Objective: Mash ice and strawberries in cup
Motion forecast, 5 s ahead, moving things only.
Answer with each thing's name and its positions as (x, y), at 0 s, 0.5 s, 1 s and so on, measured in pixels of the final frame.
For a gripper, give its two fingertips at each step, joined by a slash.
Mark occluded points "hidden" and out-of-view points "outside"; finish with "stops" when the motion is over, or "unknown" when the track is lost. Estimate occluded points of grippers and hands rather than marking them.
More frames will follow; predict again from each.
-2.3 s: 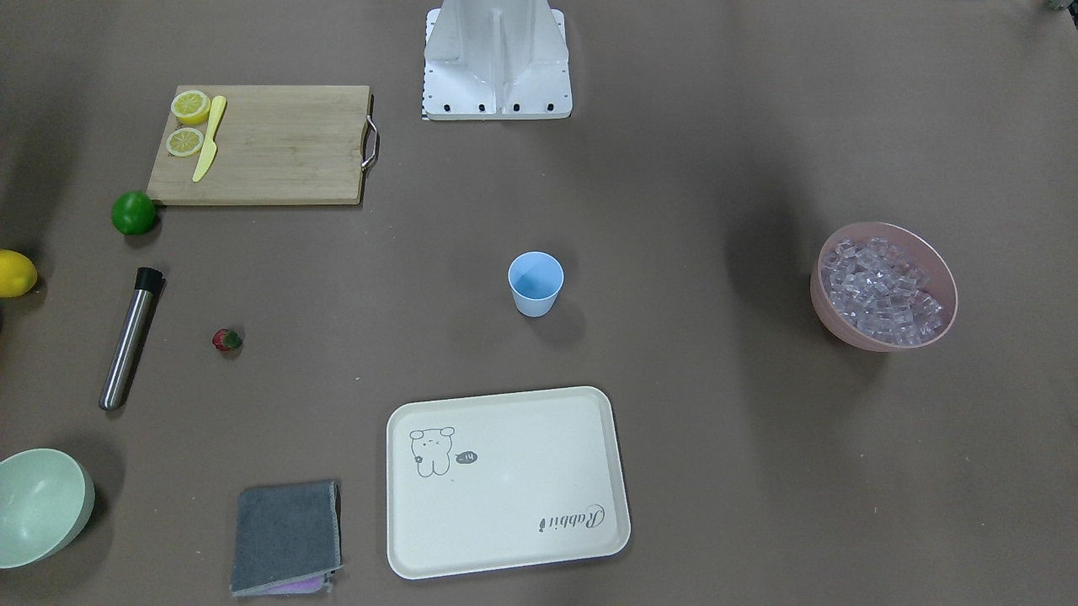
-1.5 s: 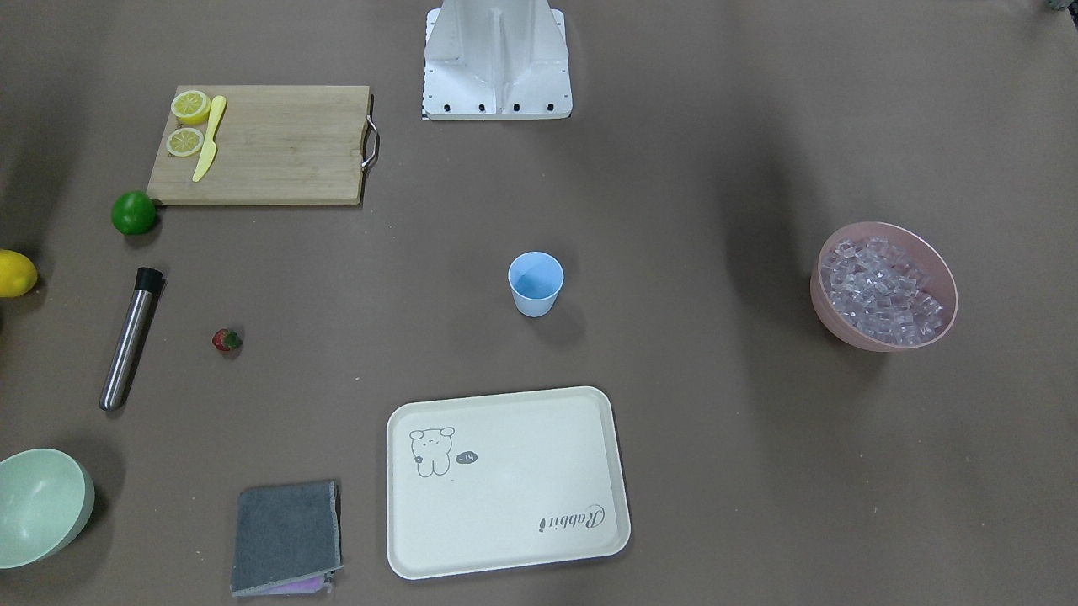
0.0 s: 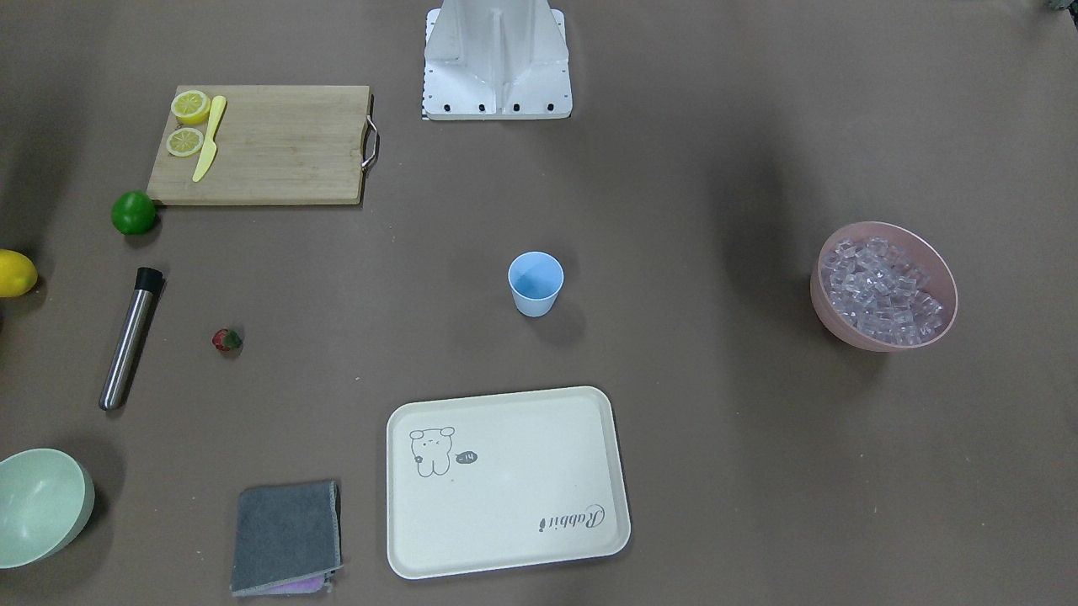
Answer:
robot's left gripper: outside outside outside outside (1029, 283)/(959, 272) (945, 284)/(883, 271) (896, 280)/(845, 266) (885, 282)/(837, 267) (883, 292)/(836, 277) stops

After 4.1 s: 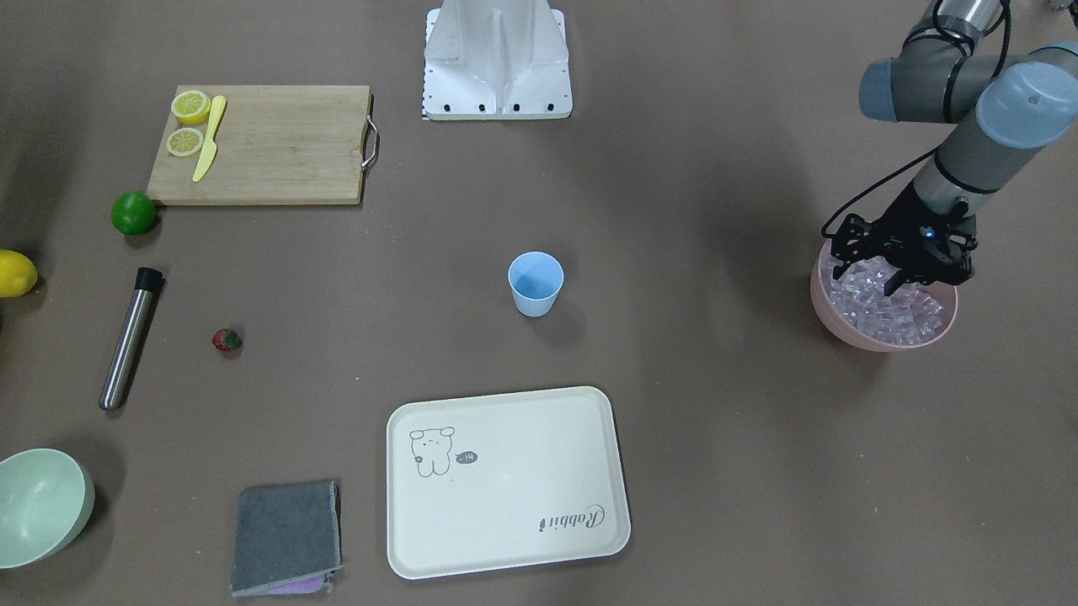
clear ice cube: (856, 286) (856, 286) (856, 286) (855, 286) (855, 286) (854, 286) (879, 283) (892, 289) (760, 275) (603, 256) (564, 254)
robot's left gripper: (881, 294)/(834, 278) (875, 296)/(830, 280) (876, 294)/(831, 279) (877, 293)/(833, 278) (873, 292)/(834, 279) (861, 290)/(841, 283) (879, 283)/(858, 276) (902, 292)/(879, 286) (773, 294)/(752, 289) (612, 262)/(592, 256) (553, 246)/(533, 239)

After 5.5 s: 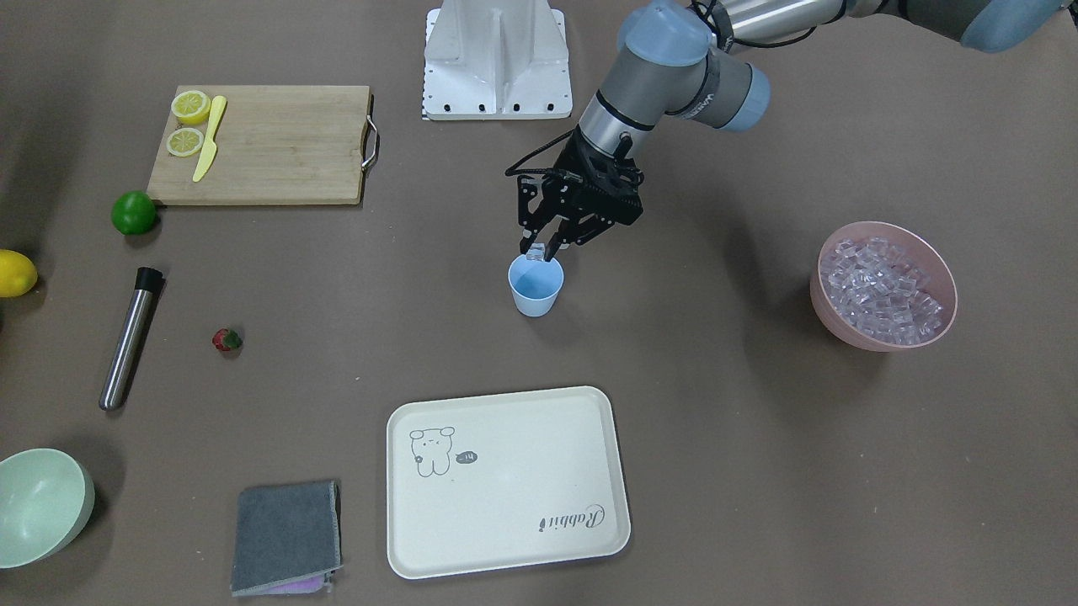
clear ice cube: (536, 254) (539, 269) (536, 284) (532, 298) stops
robot's left gripper: (545, 258)/(525, 251) (548, 273)/(529, 267) (562, 280)/(522, 268) (596, 289)/(538, 271) (760, 293)/(695, 277) (890, 260)/(823, 246) (935, 271)/(871, 259) (938, 282)/(875, 272) (918, 269)/(860, 265) (898, 264)/(843, 260) (895, 262)/(841, 258)

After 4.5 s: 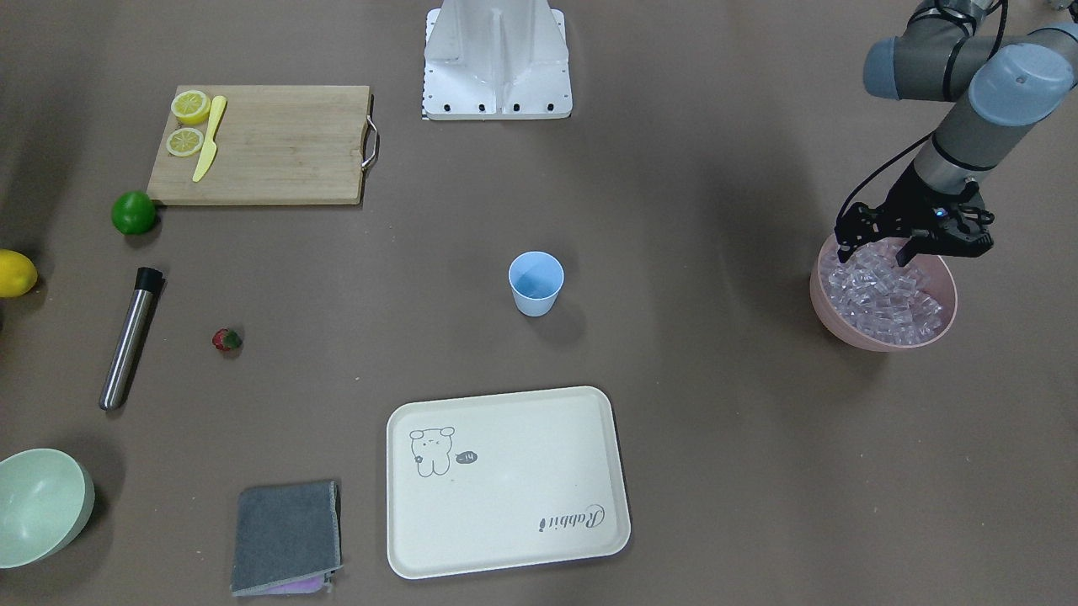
clear ice cube: (866, 263) (866, 263) (866, 263) (866, 263) (866, 263) (867, 263) (868, 264) (878, 267) (900, 275) (923, 282) (811, 284)
robot's left gripper: (897, 264)/(843, 259) (895, 262)/(841, 258) (893, 263)/(840, 258) (892, 263)/(839, 258) (886, 263)/(834, 258) (885, 266)/(841, 263) (874, 269)/(855, 267) (876, 267)/(857, 265) (926, 270)/(905, 269) (899, 292)/(879, 291) (665, 278)/(646, 275)

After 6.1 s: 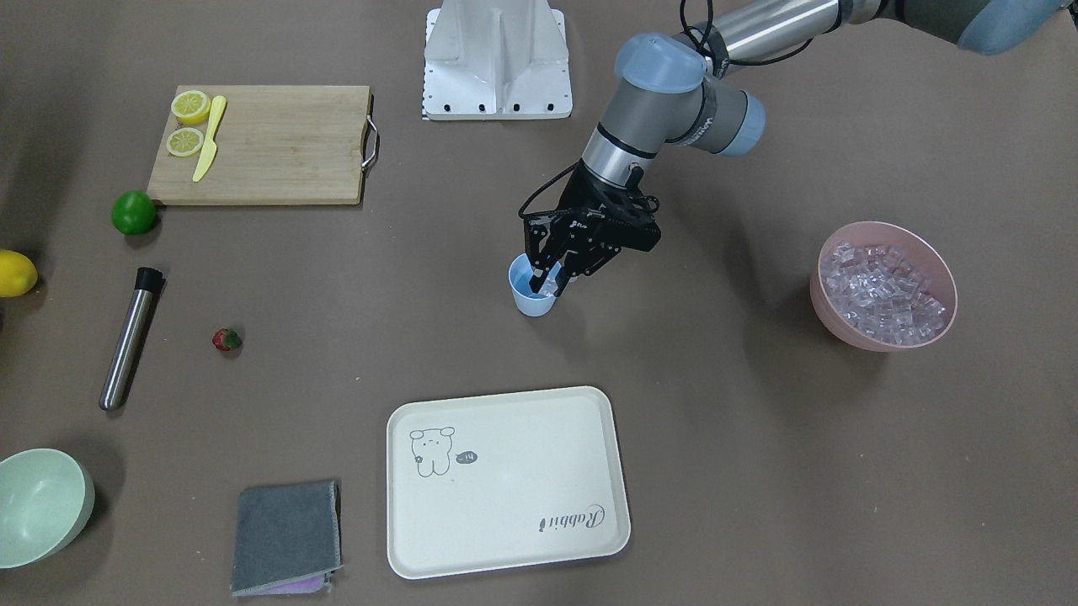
robot's left gripper: (554, 294)/(536, 290) (548, 281)/(529, 277) (574, 282)/(523, 272) (646, 278)/(584, 269) (827, 288)/(759, 280) (927, 278)/(861, 275) (927, 284)/(859, 269) (917, 292)/(855, 263) (909, 289)/(852, 255) (916, 295)/(861, 261) (909, 301)/(855, 268)

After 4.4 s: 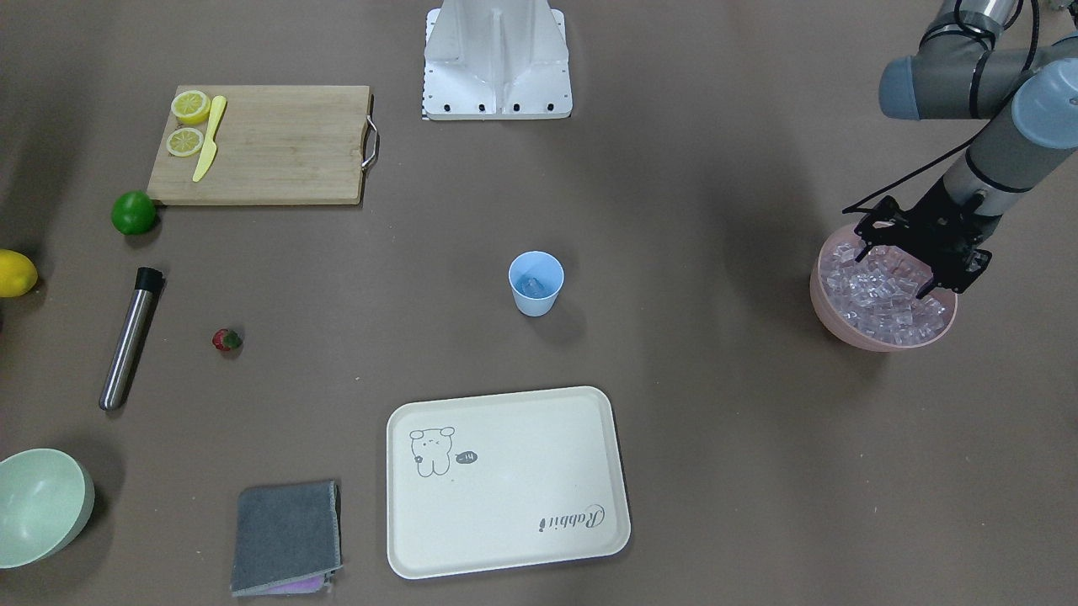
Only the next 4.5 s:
robot's left gripper: (916, 294)/(861, 260) (911, 299)/(857, 266) (905, 308)/(851, 274) (903, 311)/(849, 277) (901, 309)/(849, 276) (889, 306)/(838, 271) (887, 305)/(837, 271) (888, 309)/(839, 275) (871, 304)/(839, 281) (863, 295)/(846, 283)

